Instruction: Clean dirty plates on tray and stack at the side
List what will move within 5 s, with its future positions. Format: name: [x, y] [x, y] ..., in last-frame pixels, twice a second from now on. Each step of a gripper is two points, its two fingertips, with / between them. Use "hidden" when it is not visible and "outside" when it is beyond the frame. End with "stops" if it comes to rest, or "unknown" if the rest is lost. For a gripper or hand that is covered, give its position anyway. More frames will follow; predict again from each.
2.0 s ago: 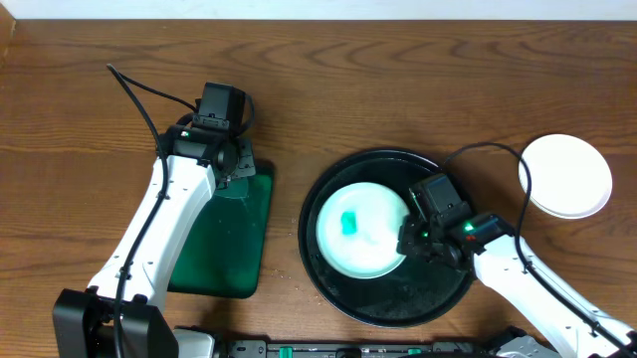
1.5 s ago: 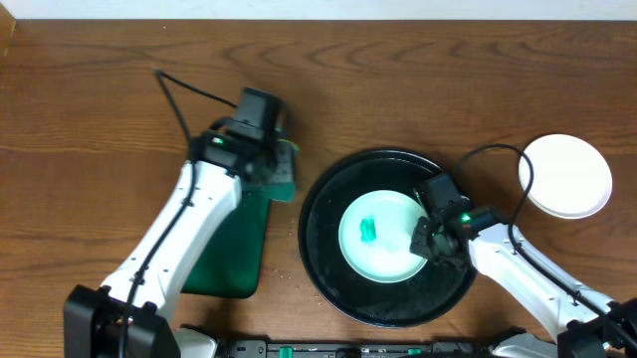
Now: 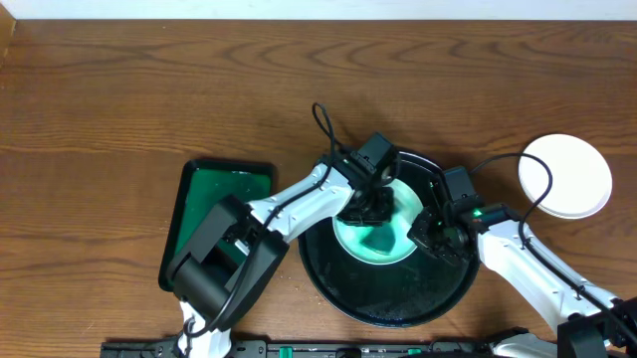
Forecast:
green sponge: [379, 225] [359, 218] [371, 221] [400, 225] [389, 210] [362, 207] [355, 222] [366, 234] [357, 224] [348, 214] [352, 205]
robot's left gripper: [376, 220]/[378, 220] [329, 213]/[331, 213] [389, 217]/[391, 217] [406, 226]/[407, 226] [385, 198]/[386, 198] [343, 203]/[346, 203] [336, 223]/[338, 223] [404, 247]/[405, 248] [379, 243]/[381, 243] [338, 210]/[340, 211] [339, 192]/[341, 193]

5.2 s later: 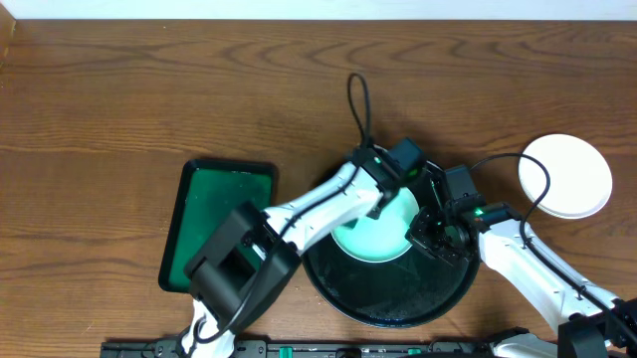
pale green plate: [374, 218] [374, 218] [374, 218] [373, 218] [372, 244] [365, 255] [365, 255] [365, 255] [365, 255] [364, 255] [344, 235]
green sponge: [357, 202] [368, 162] [318, 177] [235, 200] [226, 197] [229, 196] [234, 195] stops
robot's left gripper: [348, 193]/[349, 194] [360, 163]/[362, 163] [302, 182]/[304, 183] [223, 183]/[226, 183] [216, 182]/[219, 181] [220, 180]/[222, 180] [226, 179]/[228, 178] stops
robot's right gripper: [415, 242]/[415, 242] [416, 243]/[416, 243] [416, 240]/[416, 240] [407, 223]/[430, 236] [393, 200]/[410, 209] [412, 231]/[430, 239] [403, 225]/[423, 228] [385, 249]/[406, 250] [397, 249]/[424, 250] [387, 241]/[405, 242] [389, 236]/[389, 236]

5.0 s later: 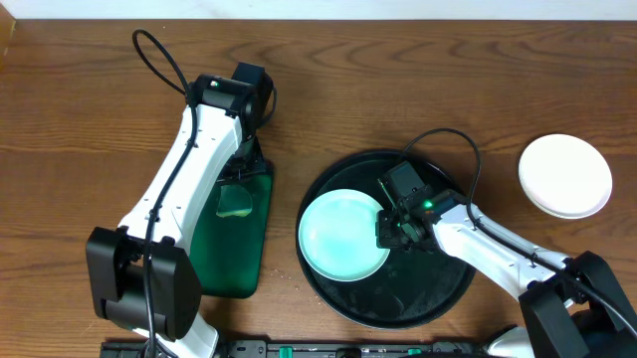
pale green plate: [344, 235] [364, 212] [402, 201] [412, 187] [425, 187] [427, 186] [424, 187] [418, 182] [406, 181] [425, 164] [468, 157]
green sponge: [235, 195] [235, 195] [237, 194] [244, 214] [247, 223] stops
robot's left gripper: [226, 179]/[228, 179] [226, 179]/[228, 179] [229, 178]/[231, 177] [238, 203]/[240, 202] [236, 218]/[250, 216] [227, 218]/[261, 213] stops
robot's right gripper: [389, 236]/[389, 236] [414, 206]/[414, 206] [448, 195]/[448, 195] [460, 173]/[460, 173] [470, 170]/[470, 170] [442, 166]/[442, 166] [428, 164]/[428, 164] [422, 162]/[422, 162] [417, 159]/[417, 159] [461, 165]/[461, 165] [575, 180]/[575, 180]

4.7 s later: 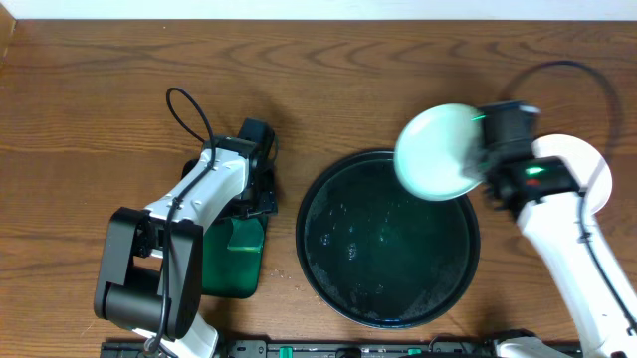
pale green plate: [441, 152] [485, 160] [530, 168] [565, 175] stops
robot's left gripper: [225, 218]/[262, 212] [226, 217]/[262, 212] [226, 217]/[262, 211] [226, 217]/[262, 211] [219, 209]/[258, 202] [186, 208]/[232, 199] [123, 276]/[176, 271] [124, 327]/[175, 320] stops
robot's right gripper: [500, 158]/[500, 158] [601, 205]/[601, 205] [608, 210]/[608, 210] [572, 172]/[593, 216] [558, 145]/[594, 185] [514, 143]/[569, 155] [512, 192]/[592, 167] [496, 276]/[575, 247] [491, 285]/[565, 259] [488, 288]/[556, 276] [495, 270]/[567, 255]

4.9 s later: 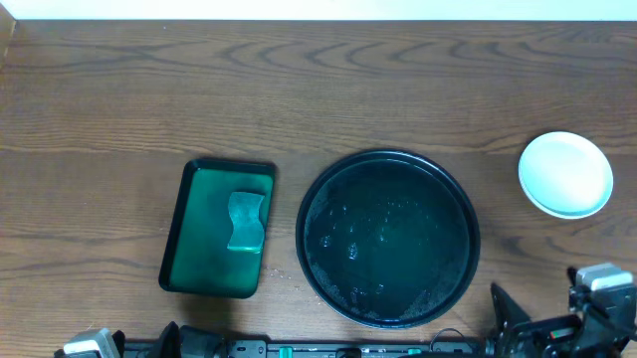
robot's left gripper: [124, 327]/[175, 320] [124, 328]/[174, 320] [124, 327]/[174, 320] [124, 327]/[174, 320] [124, 327]/[174, 320] [124, 327]/[174, 320] [124, 327]/[174, 320] [121, 317]/[172, 310] [111, 219]/[163, 208] [162, 198]/[207, 193] [169, 195]/[211, 190]
robot's right gripper: [493, 284]/[565, 270] [466, 226]/[529, 202] [455, 214]/[512, 189] [449, 210]/[504, 187] [447, 212]/[495, 200] stops

